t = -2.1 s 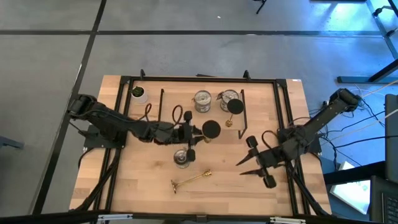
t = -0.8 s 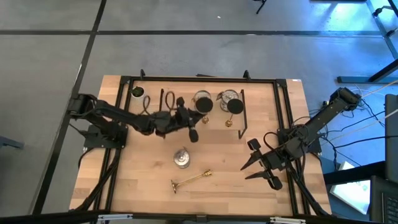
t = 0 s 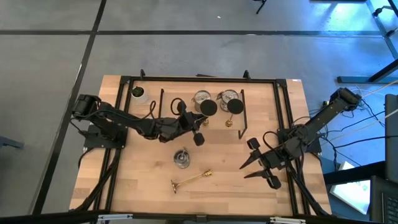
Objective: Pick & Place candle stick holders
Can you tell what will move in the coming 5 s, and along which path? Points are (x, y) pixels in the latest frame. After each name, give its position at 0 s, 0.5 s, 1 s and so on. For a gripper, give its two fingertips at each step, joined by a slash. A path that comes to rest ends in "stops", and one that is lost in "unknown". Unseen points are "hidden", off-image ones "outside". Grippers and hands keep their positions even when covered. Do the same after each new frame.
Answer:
robot's left gripper: (209, 115)/(209, 115) (206, 113)/(206, 114) (207, 115)/(207, 115) (206, 114)/(207, 114) (206, 114)/(207, 115) (206, 114)/(207, 116) (205, 113)/(207, 117) (202, 112)/(206, 117) (197, 114)/(200, 119) (196, 124)/(199, 129) (193, 167)/(192, 173)
robot's right gripper: (244, 177)/(240, 169) (243, 177)/(239, 169) (243, 177)/(239, 169) (243, 177)/(239, 169) (243, 177)/(239, 169) (243, 177)/(239, 169) (243, 177)/(239, 169) (242, 177)/(239, 169) (244, 179)/(240, 171) (247, 178)/(242, 170) (258, 196)/(252, 190)

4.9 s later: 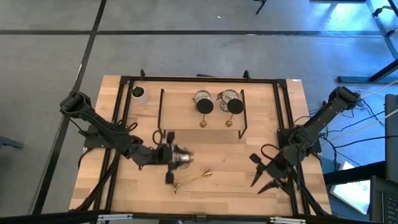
robot's left gripper: (194, 155)/(194, 160) (191, 186)/(189, 191) (200, 163)/(200, 169) (207, 153)/(206, 158) (203, 164)/(202, 169) (203, 166)/(201, 171) (203, 155)/(204, 160) (197, 155)/(198, 158) (185, 163)/(186, 166) (180, 158)/(181, 165) (180, 150)/(184, 163)
robot's right gripper: (257, 193)/(251, 186) (244, 188)/(239, 180) (246, 159)/(242, 149) (235, 177)/(230, 167) (231, 185)/(226, 176) (230, 174)/(225, 166) (239, 158)/(235, 150) (237, 156)/(233, 149) (238, 163)/(234, 155) (237, 164)/(233, 157) (236, 165)/(232, 158)

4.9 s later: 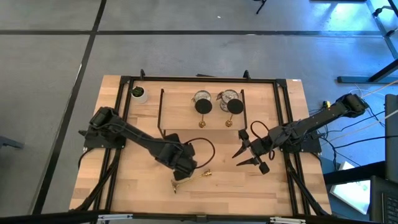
robot's left gripper: (180, 149)/(184, 162) (179, 149)/(185, 163) (178, 150)/(187, 162) (177, 153)/(185, 165) (180, 152)/(188, 165) (181, 151)/(188, 164) (184, 153)/(191, 166) (186, 156)/(193, 169) stops

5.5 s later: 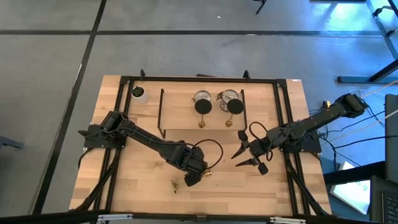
slender gold candlestick holder: (190, 180) (191, 183) (192, 186) (192, 187) (193, 189) (192, 187) (191, 185) (191, 183) stops
robot's left gripper: (187, 158)/(193, 172) (190, 161)/(195, 176) (190, 163)/(193, 178) (192, 164)/(195, 180) (193, 164)/(196, 179) (193, 163)/(195, 178) (192, 163)/(194, 178) (194, 160)/(196, 176) (194, 159)/(196, 174) (195, 158)/(197, 173) (193, 153)/(195, 168)

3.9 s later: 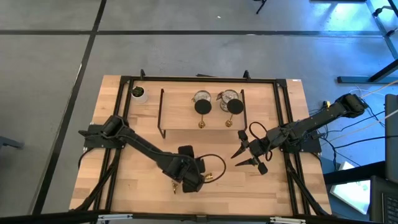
robot's left gripper: (194, 159)/(196, 175) (194, 157)/(195, 173) (193, 153)/(196, 168) (192, 152)/(194, 167) (191, 148)/(194, 162) (190, 140)/(198, 152) (187, 137)/(196, 148) (188, 138)/(199, 148) (190, 144)/(201, 154) (191, 137)/(200, 148) (189, 143)/(198, 155)

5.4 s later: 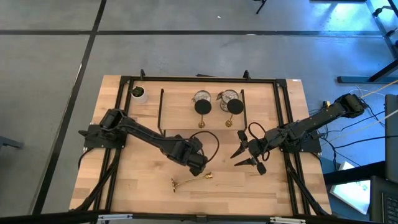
robot's left gripper: (187, 149)/(196, 160) (188, 156)/(197, 167) (191, 159)/(200, 172) (188, 148)/(192, 162) (194, 155)/(189, 170) (198, 157)/(193, 172) (190, 153)/(185, 167) (191, 151)/(186, 165) stops

